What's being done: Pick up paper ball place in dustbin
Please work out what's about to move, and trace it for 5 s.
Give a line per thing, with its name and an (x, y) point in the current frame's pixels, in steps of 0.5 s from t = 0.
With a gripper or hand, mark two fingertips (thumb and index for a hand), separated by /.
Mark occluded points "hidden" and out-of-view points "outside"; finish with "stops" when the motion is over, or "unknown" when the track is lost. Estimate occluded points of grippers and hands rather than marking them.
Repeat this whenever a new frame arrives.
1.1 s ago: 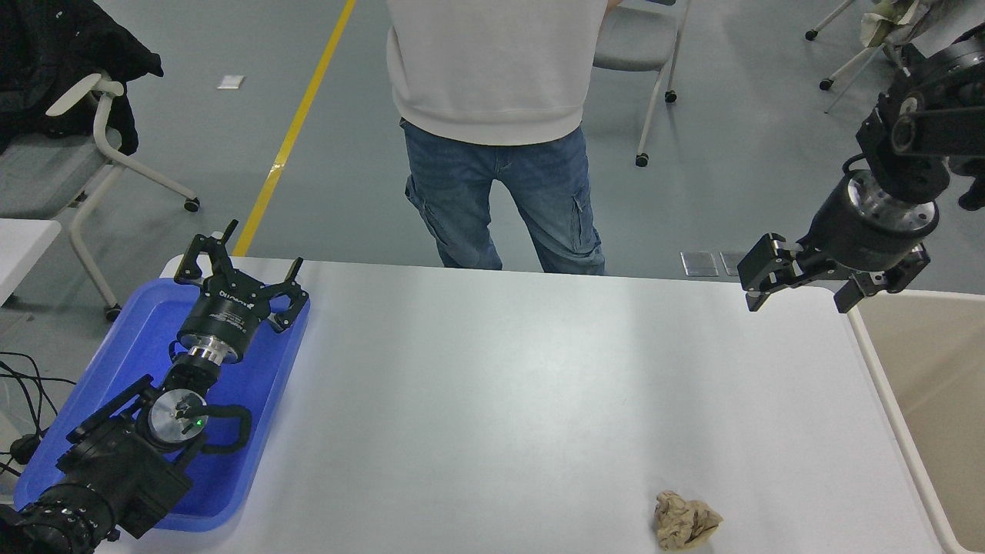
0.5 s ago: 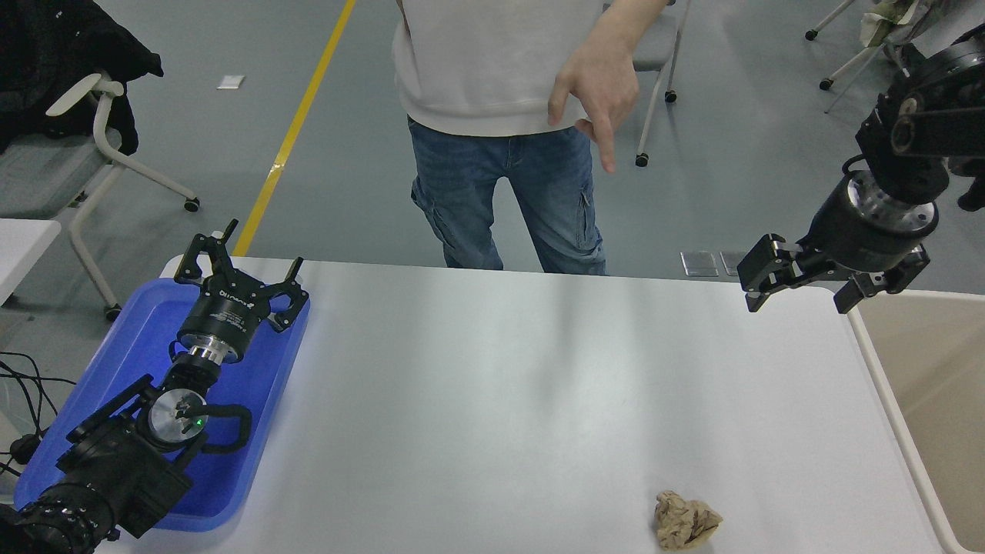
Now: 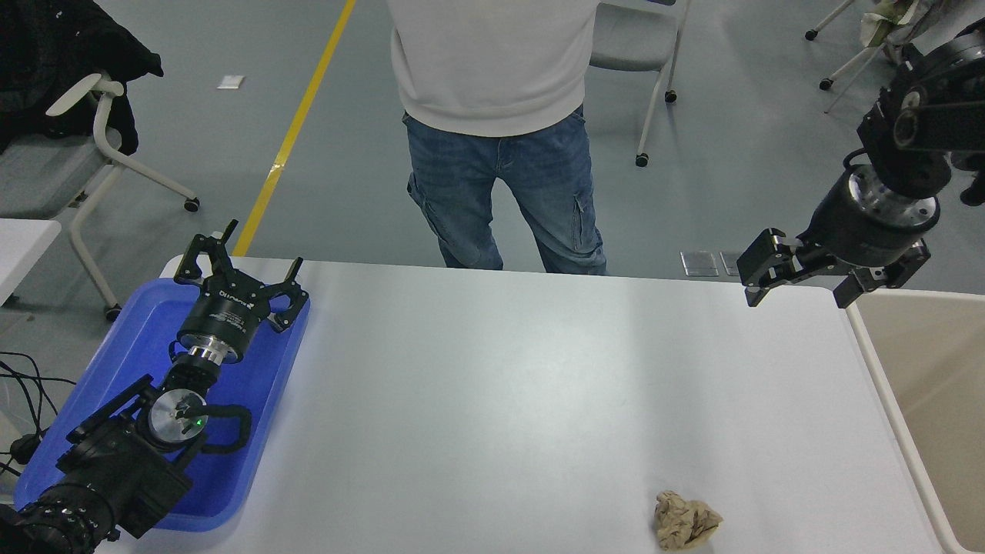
crumpled brown paper ball: (686, 522) (686, 522) (686, 522) (686, 522) (686, 522) (686, 522) (694, 525) (697, 529) (724, 495) (780, 423) (826, 342)
robot's right gripper: (755, 297)/(838, 299) (756, 303)/(838, 308) (735, 397)/(811, 398) (684, 468)/(747, 457) (668, 493)/(730, 483) (664, 513)/(725, 504) (671, 522)/(730, 514) (696, 527)/(696, 527) (713, 503)/(713, 503) (787, 416)/(787, 416) (826, 338)/(826, 338)

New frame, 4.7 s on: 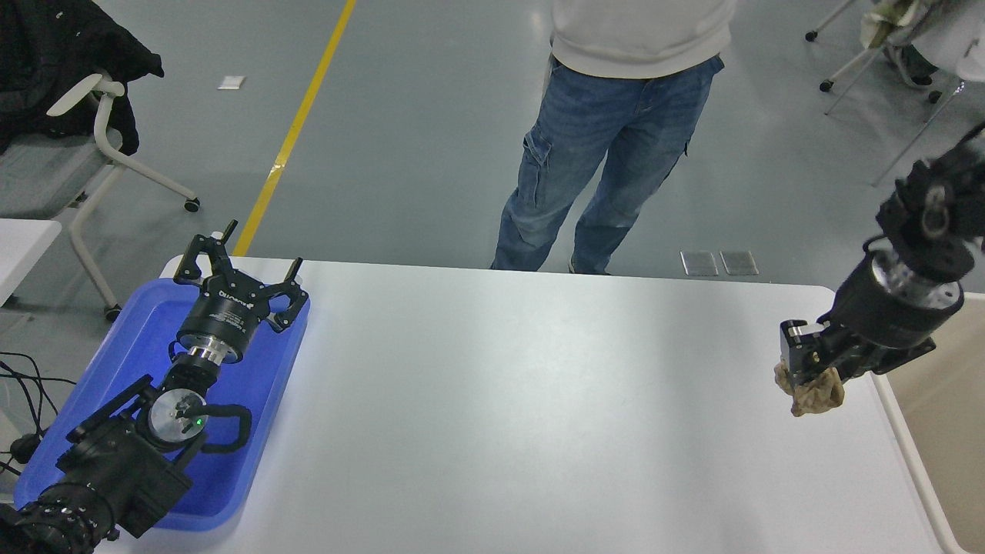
crumpled brown paper ball: (810, 386) (840, 306) (955, 305) hidden hidden hidden (971, 425) hidden hidden hidden hidden
person's hand: outside outside outside outside outside outside (791, 5)/(828, 22) (974, 158)/(940, 190) outside outside (957, 402)/(922, 417)
robot's right gripper: (809, 390)/(809, 390) (845, 298)/(845, 298) (983, 308)/(983, 308) outside outside outside outside outside (973, 326)/(964, 388) (875, 253)/(833, 303) (808, 231)/(748, 267)

